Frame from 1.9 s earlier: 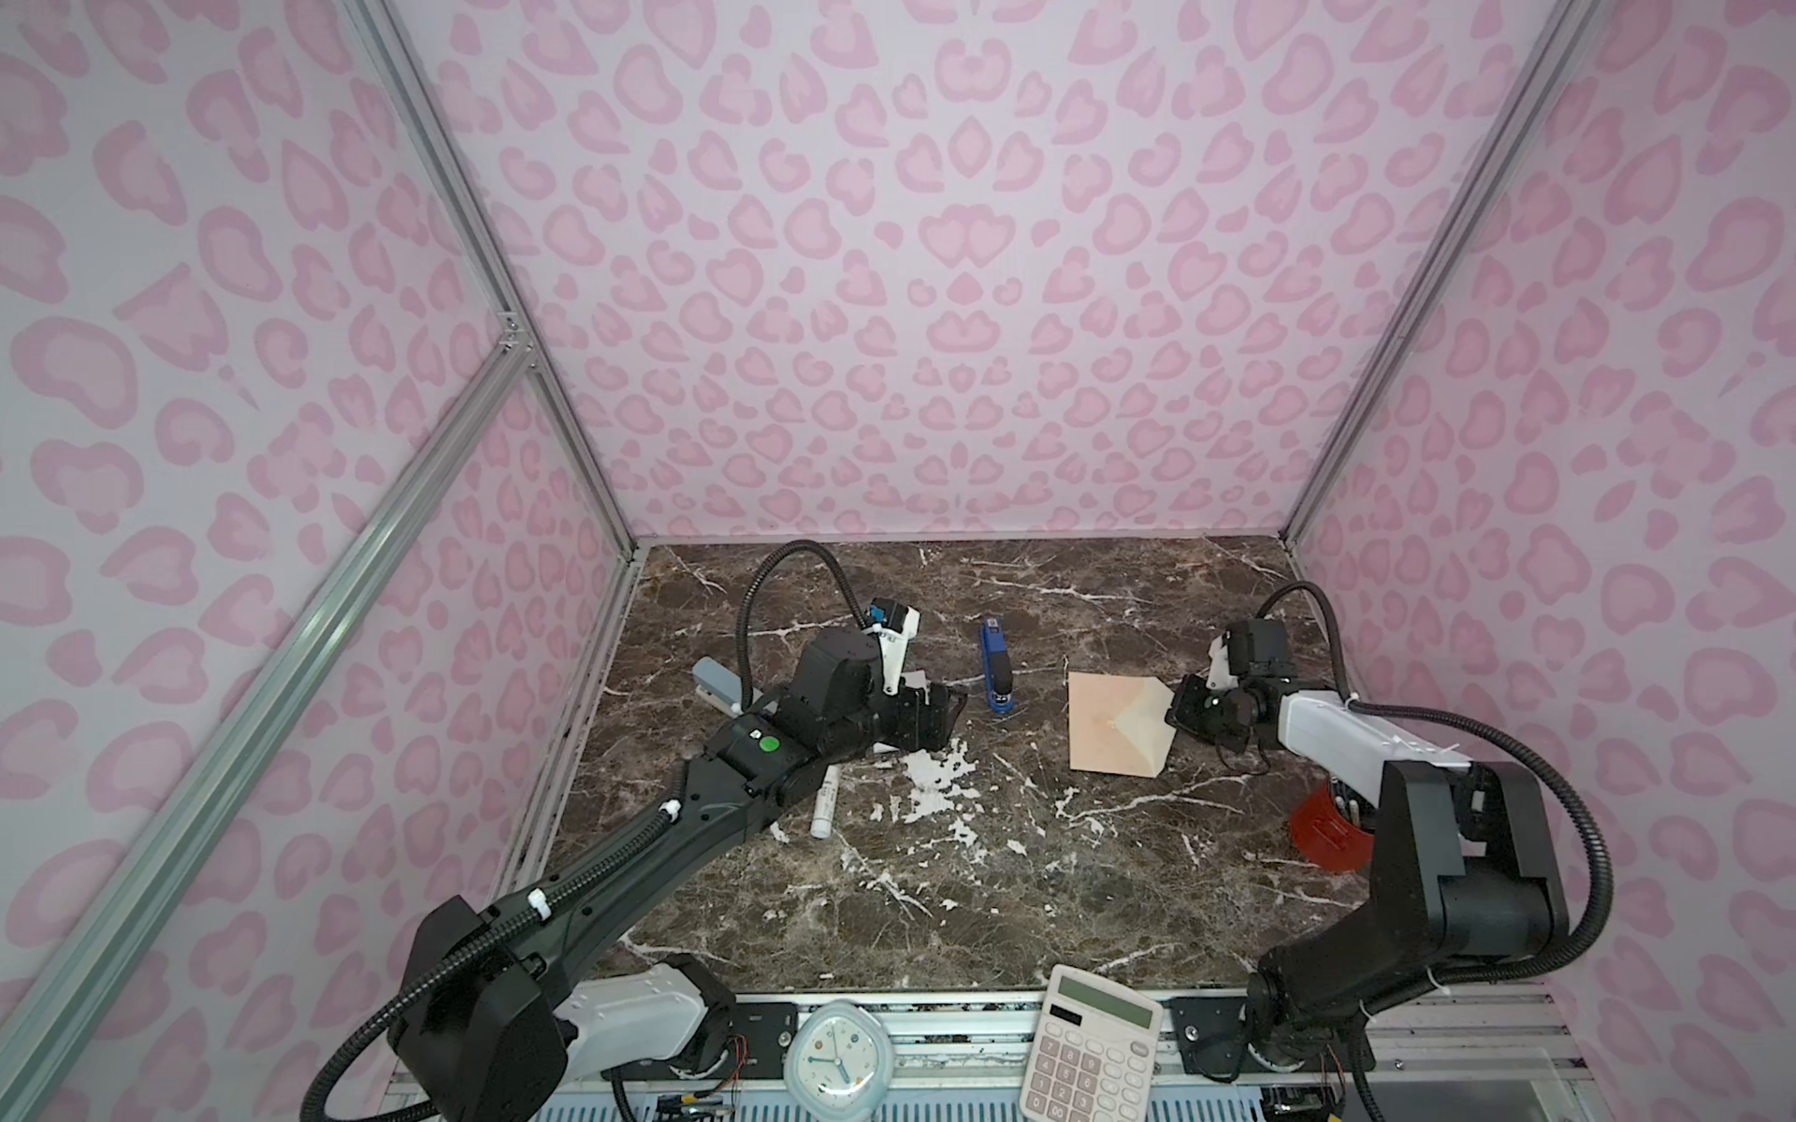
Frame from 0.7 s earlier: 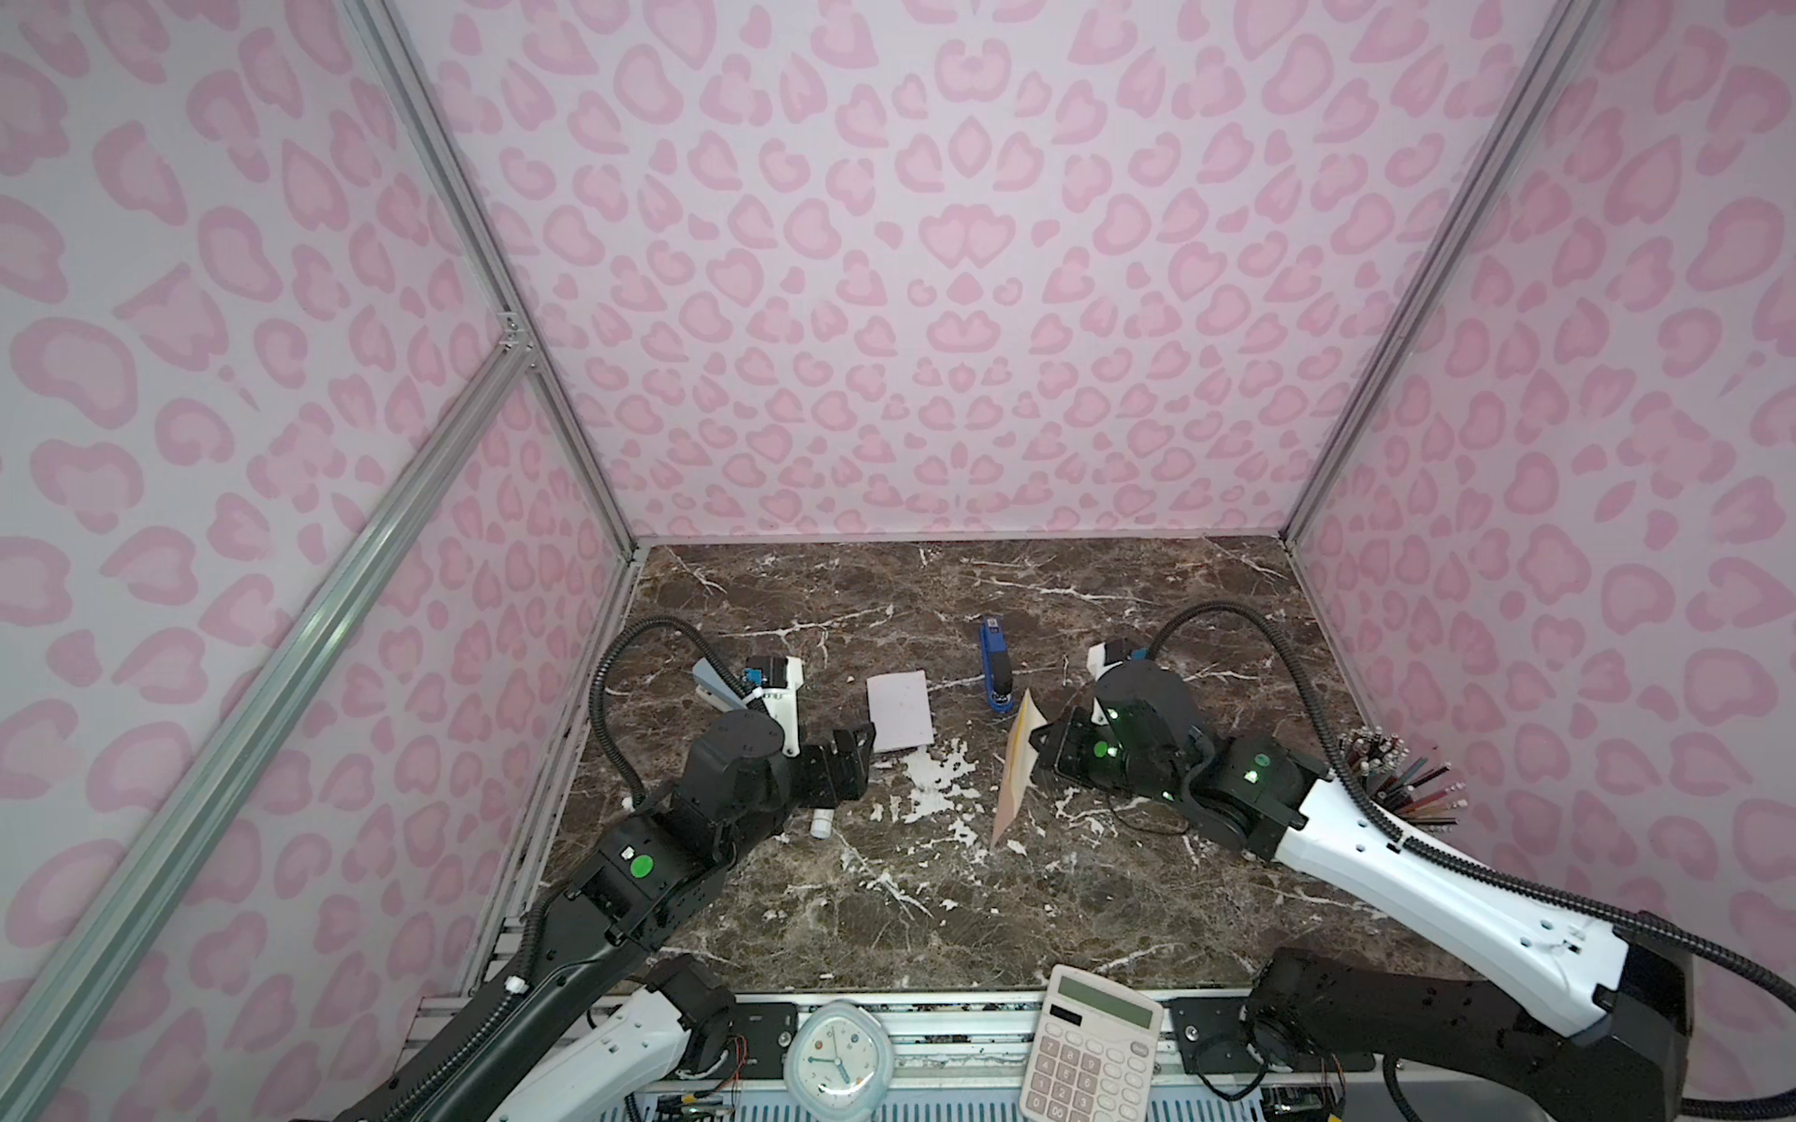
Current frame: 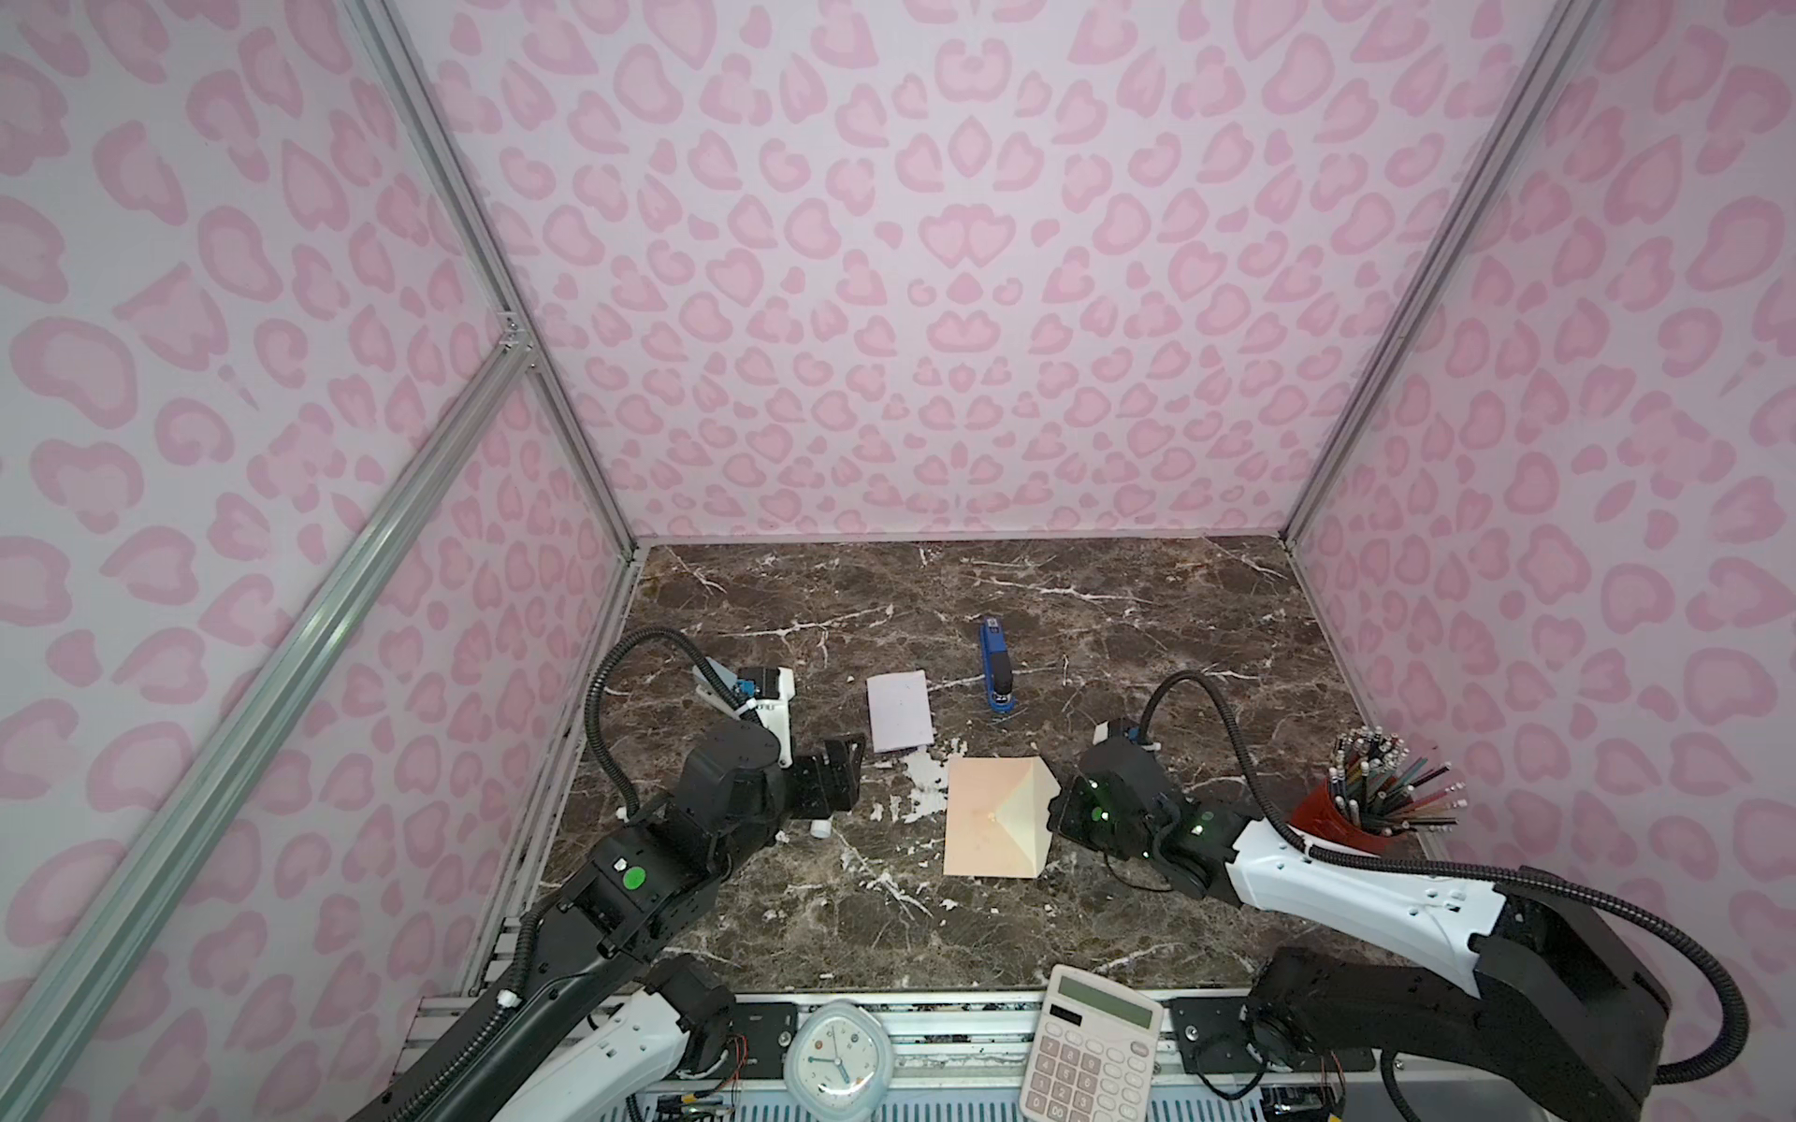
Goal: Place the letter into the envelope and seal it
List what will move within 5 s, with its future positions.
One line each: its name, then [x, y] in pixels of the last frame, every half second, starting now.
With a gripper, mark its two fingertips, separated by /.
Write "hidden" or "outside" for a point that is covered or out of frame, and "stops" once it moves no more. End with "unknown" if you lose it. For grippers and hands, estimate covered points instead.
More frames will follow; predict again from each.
white folded letter: [898, 710] [898, 710] [898, 710] [898, 710] [898, 710] [898, 710] [898, 710] [897, 711] [905, 707] [927, 679] [945, 630]
robot's left gripper: [797, 739]/[861, 737] [797, 739]/[862, 738] [797, 741]/[862, 740] [798, 741]/[864, 741] [818, 718]/[880, 710] [830, 719]/[886, 704] [827, 721]/[883, 705] [820, 725]/[877, 709] [802, 741]/[860, 724] [801, 726]/[858, 704] [864, 674]/[892, 647]
robot's right gripper: [1050, 804]/[1051, 805] [1014, 798]/[1016, 799] [1010, 800]/[1019, 803] [1025, 784]/[1061, 793] [987, 694]/[1023, 701] [925, 699]/[952, 705] [913, 697]/[935, 703] [914, 711]/[927, 714] [921, 716]/[922, 717] [928, 668]/[929, 668] [954, 617]/[955, 618]

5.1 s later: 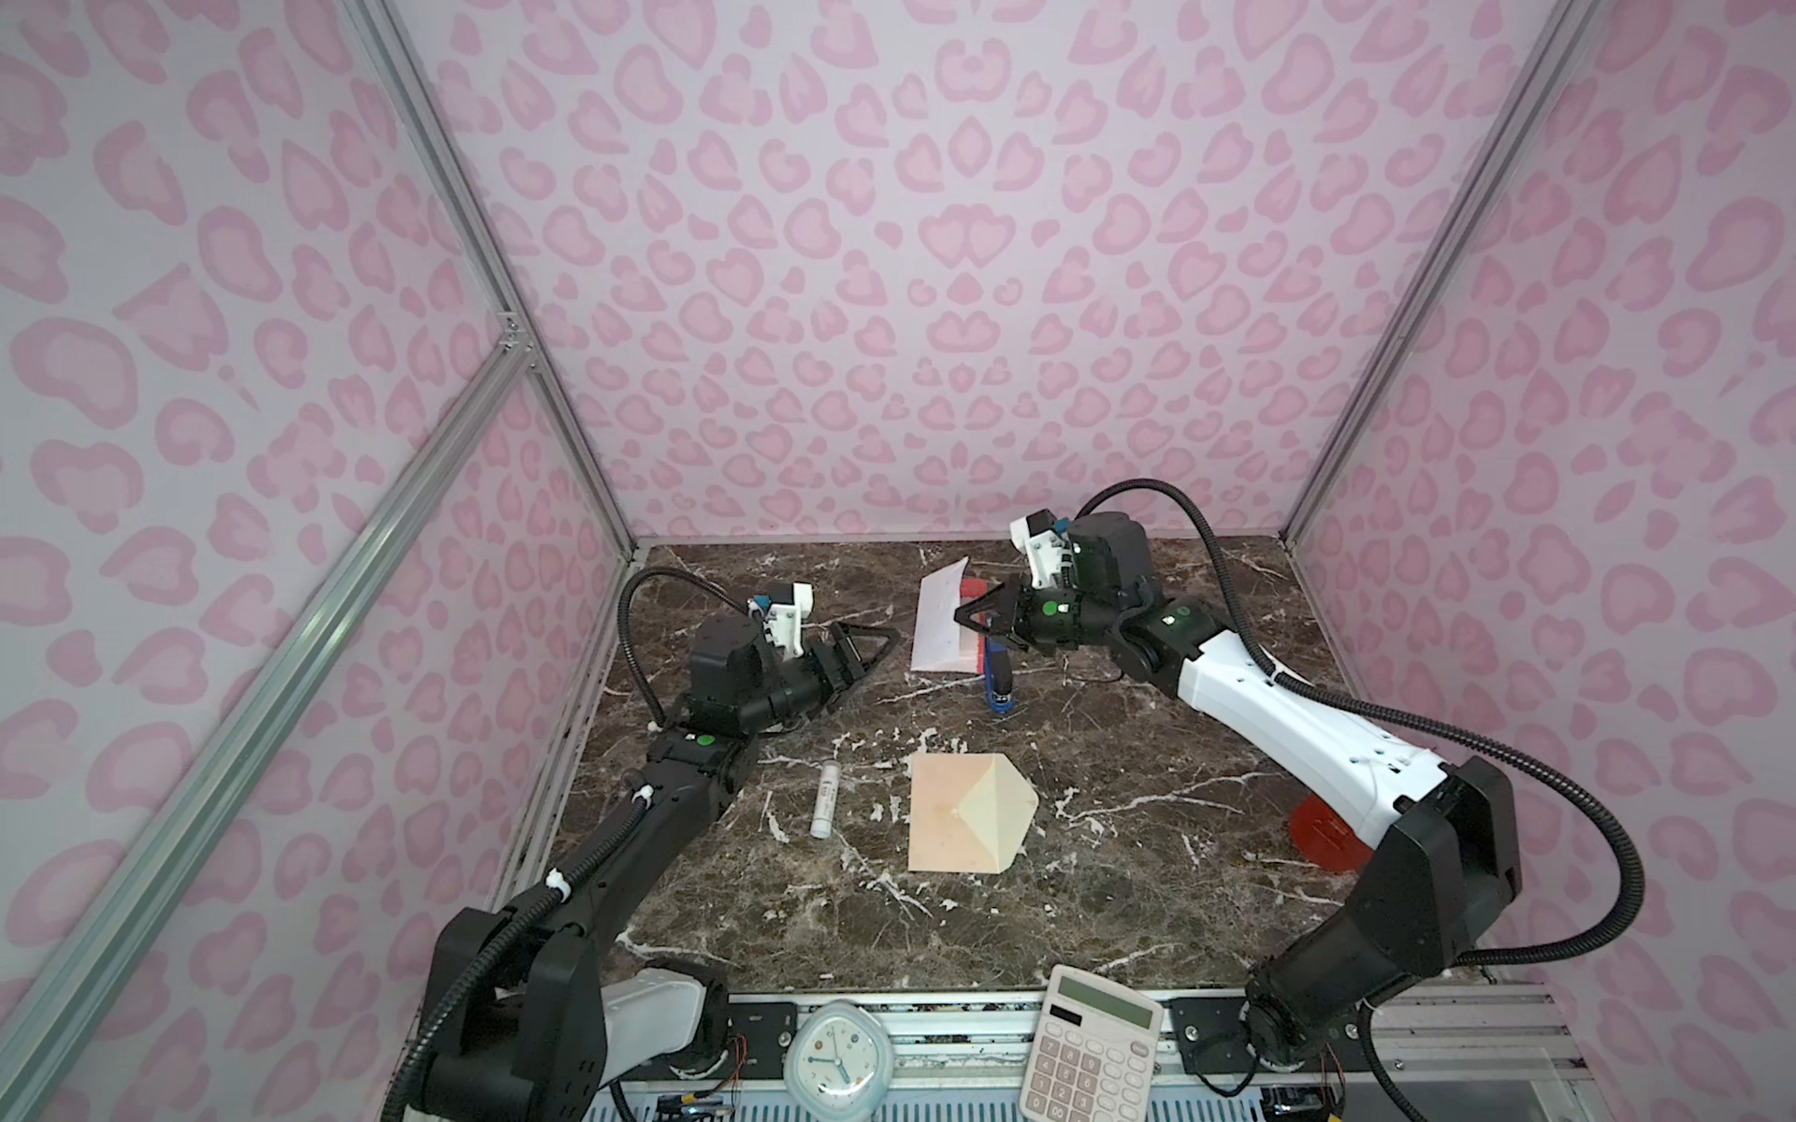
white folded letter: [948, 620] [929, 617] [923, 631] [918, 631] [915, 628] [916, 631] [918, 634] [937, 641] [957, 648] [1013, 733] [1033, 799]
robot's left gripper: [875, 663]/[897, 637] [901, 636]/[910, 612] [912, 626]/[914, 610] [917, 617]/[917, 616] [915, 612]/[915, 612] [916, 612]/[916, 612] [916, 619]/[916, 618] [917, 625]/[918, 613] [912, 638]/[918, 622] [889, 749]/[917, 738] [899, 793]/[925, 787]
robot's right gripper: [956, 616]/[956, 616] [947, 614]/[947, 615] [947, 631]/[947, 631] [949, 634]/[959, 645] [954, 643]/[971, 662] [915, 642]/[925, 655] [911, 645]/[916, 653] [913, 651]/[913, 651] [949, 659]/[949, 660] [1016, 777]/[1017, 778] [1028, 814]/[1029, 814]

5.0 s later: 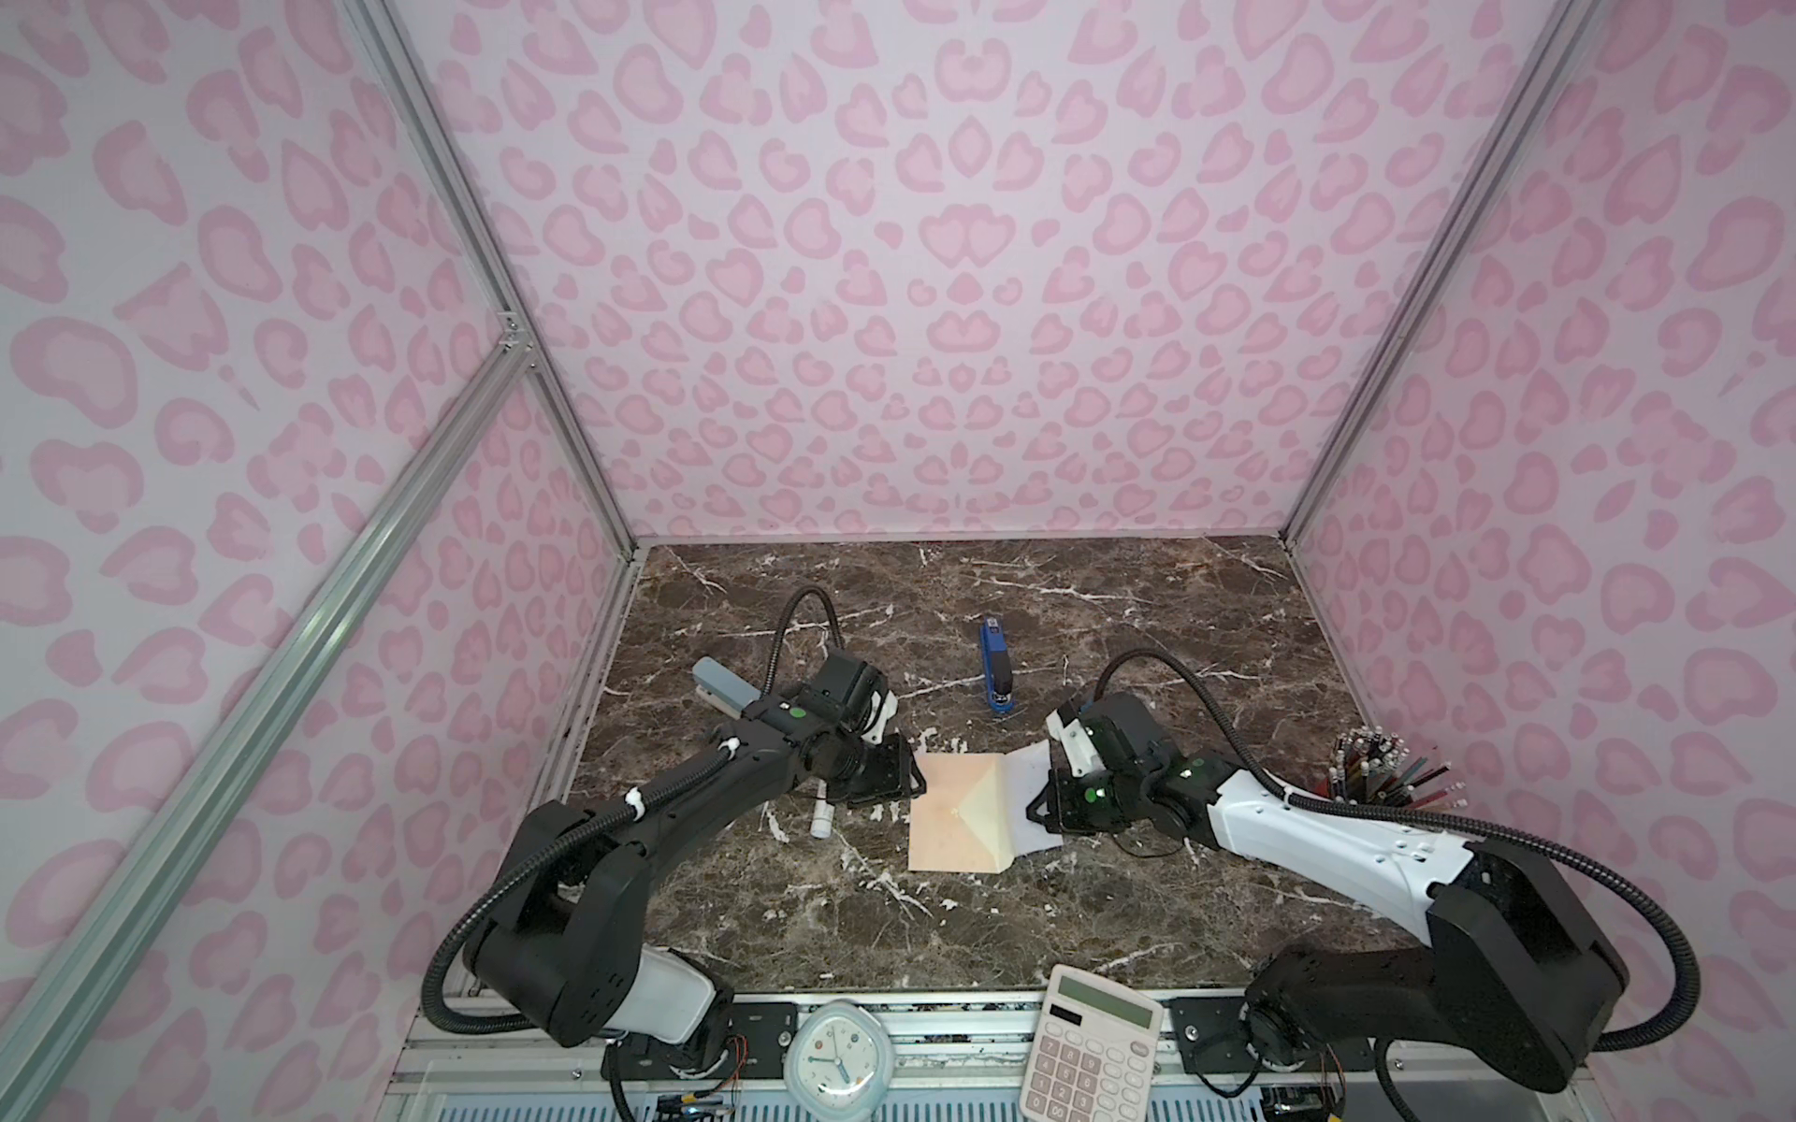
white folded letter: [1033, 799] [1036, 805] [1032, 803] [1027, 799] [1021, 805] [1021, 805] [1016, 805] [1007, 805] [999, 805] stops
robot's right gripper: [1028, 814]/[1029, 814] [1030, 822]/[1031, 822] [1026, 819]/[1027, 819] [1021, 815]/[1022, 815] [1019, 819]/[1020, 820] [1020, 816]/[1021, 816] [1017, 812]/[1018, 812] [1010, 815]/[1011, 815] [1001, 813]/[1003, 813] [989, 813]/[993, 814] [986, 799]/[1008, 805]

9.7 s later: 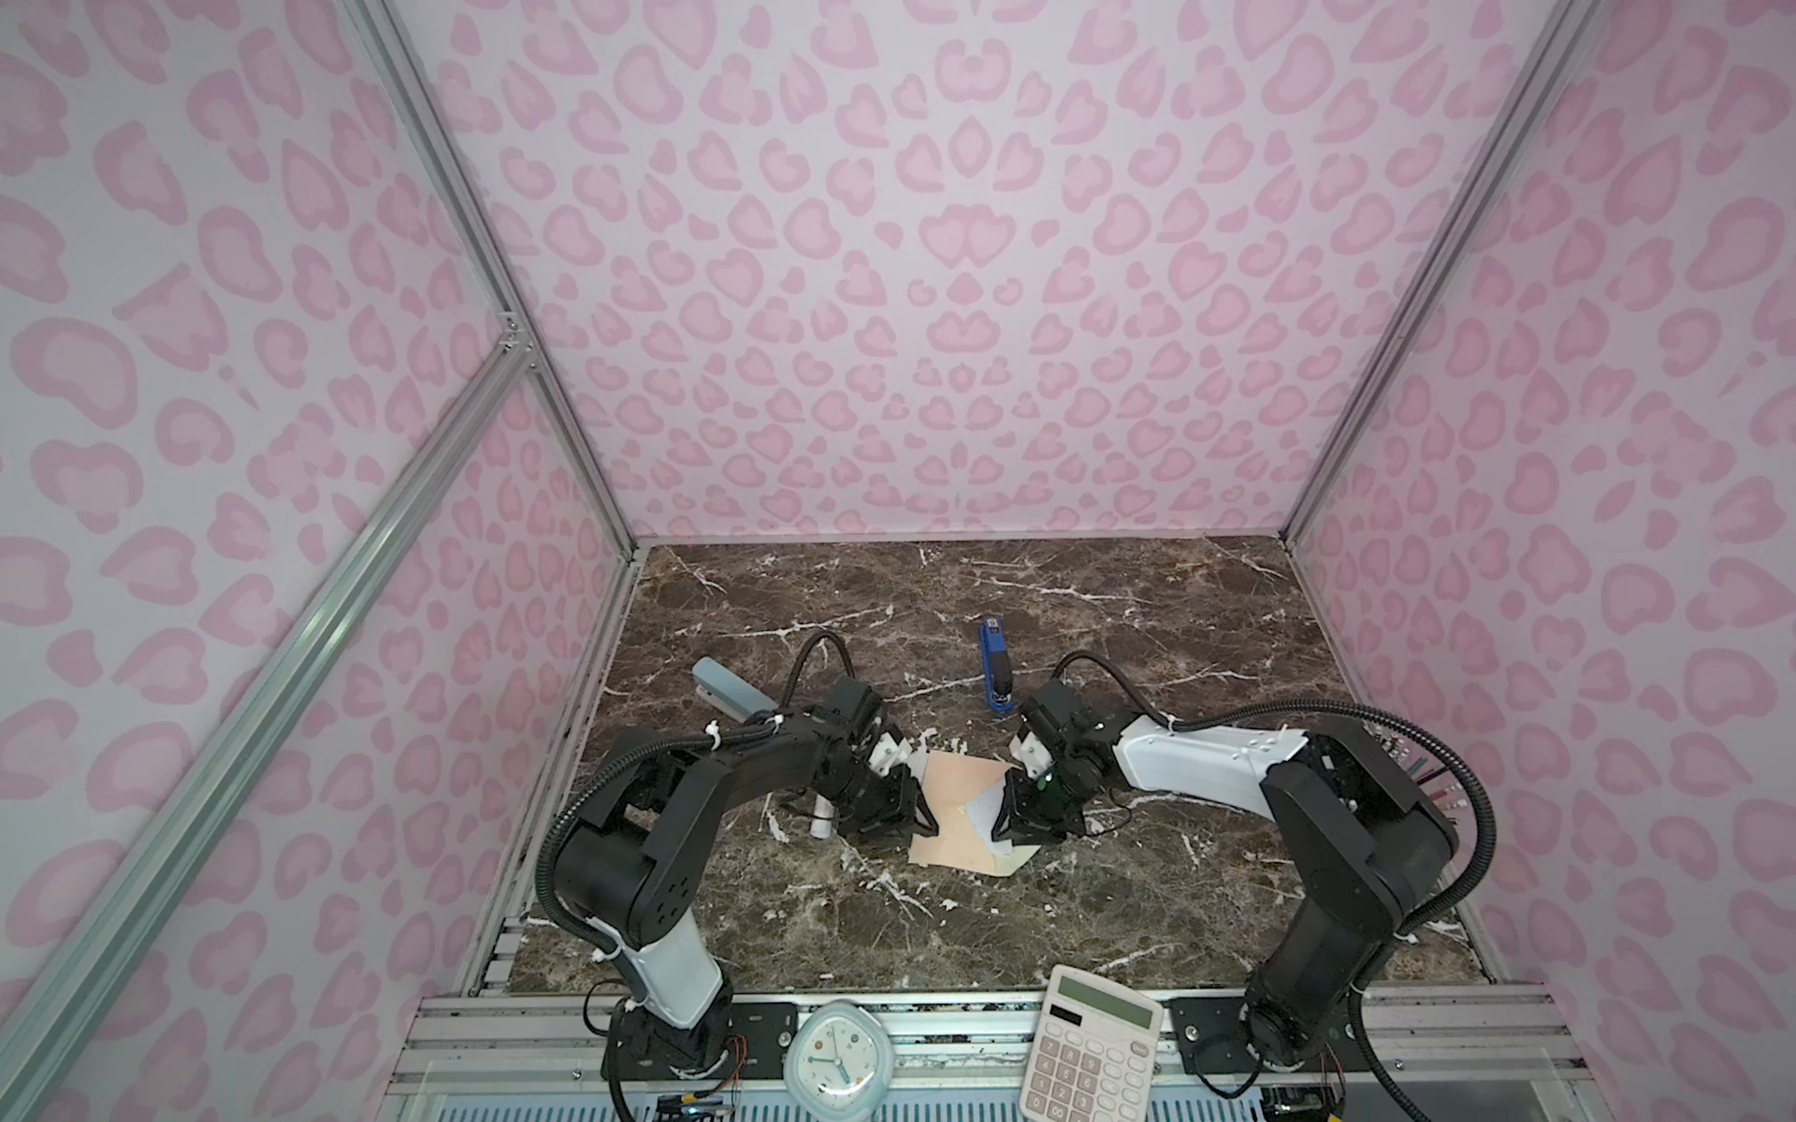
robot's left gripper: [912, 843]/[936, 834] [911, 843]/[935, 834] [907, 839]/[932, 830] [897, 818]/[930, 808] stops
robot's right gripper: [993, 838]/[1010, 842] [989, 835]/[1004, 840] [980, 825]/[998, 831] [999, 807]/[1026, 814] [1001, 796]/[1025, 803] stops

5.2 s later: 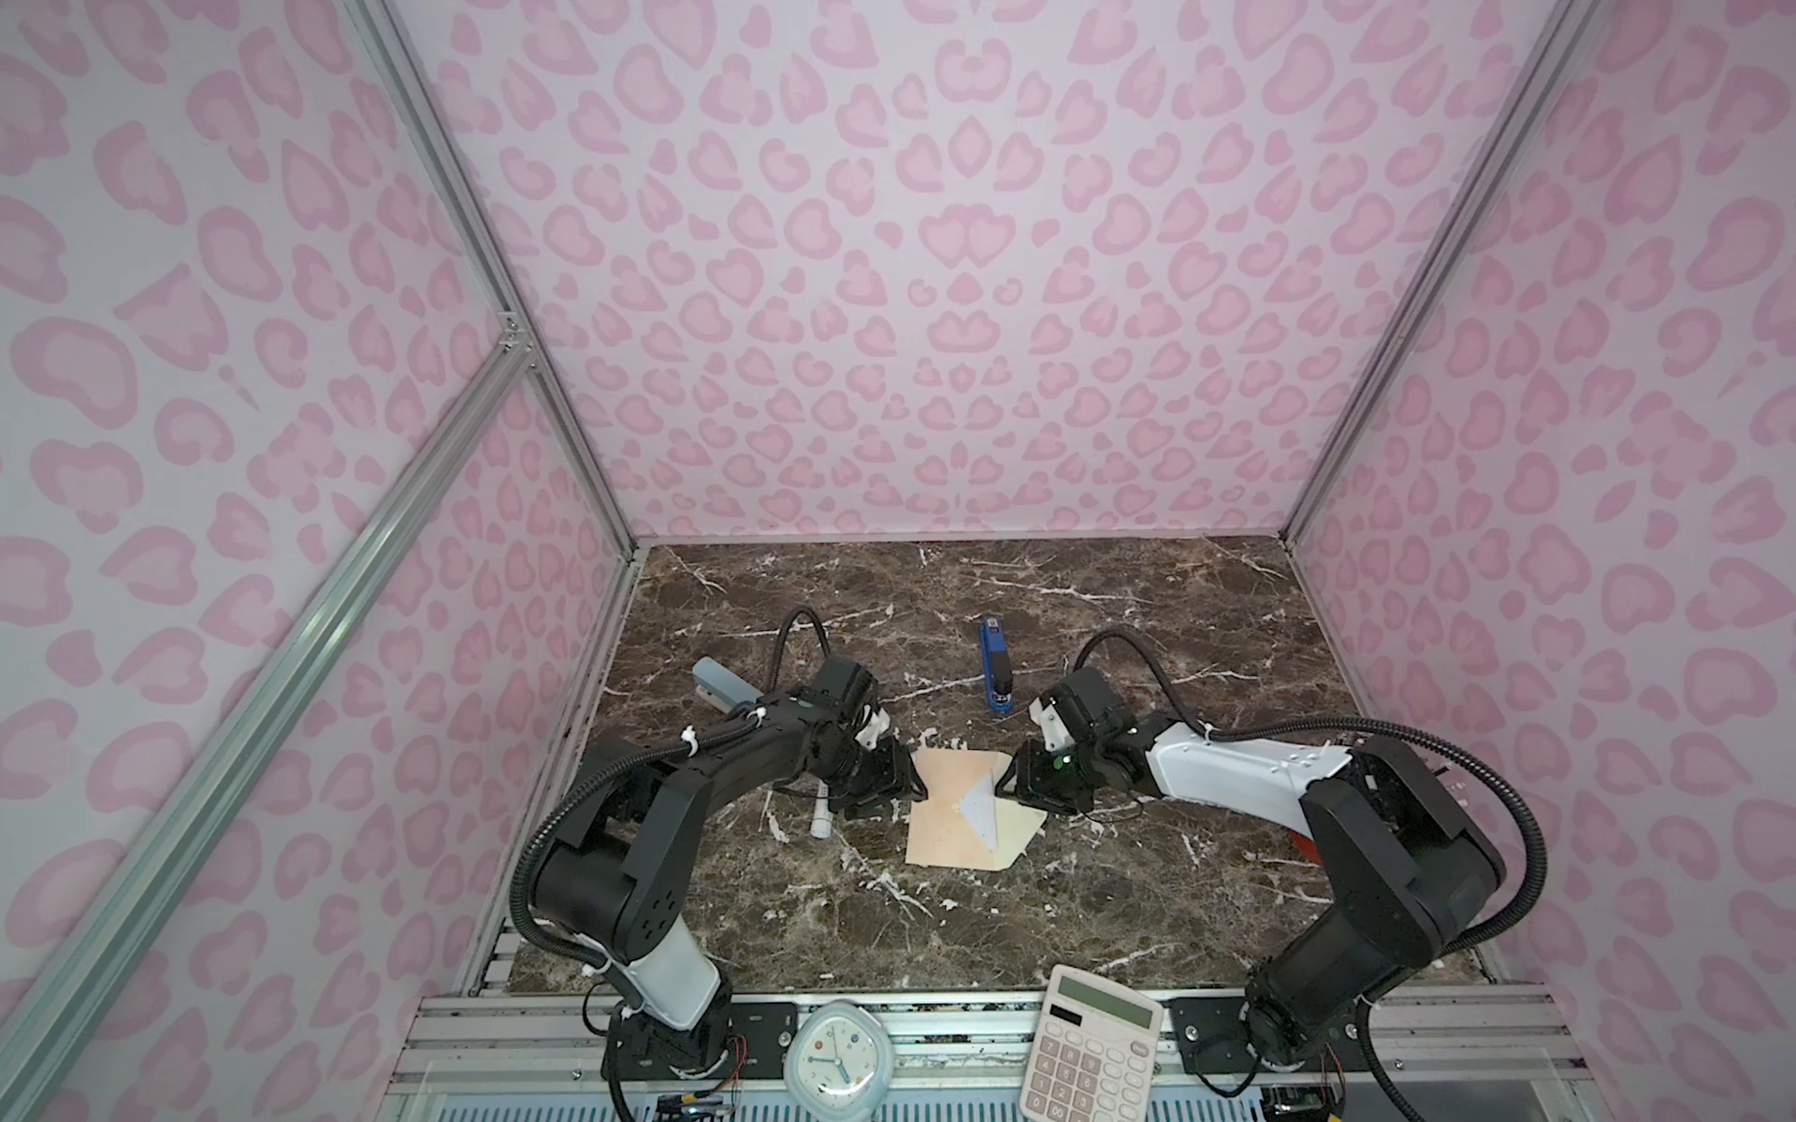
robot's right gripper: [997, 791]/[1019, 799] [992, 788]/[1013, 796] [987, 789]/[1008, 797] [977, 794]/[997, 801] [966, 788]/[986, 796] [961, 791]/[981, 800] [956, 779]/[989, 790] [980, 758]/[1025, 769] [1035, 761]/[1074, 776] [1028, 777]/[1063, 793] [1019, 767]/[1052, 782]

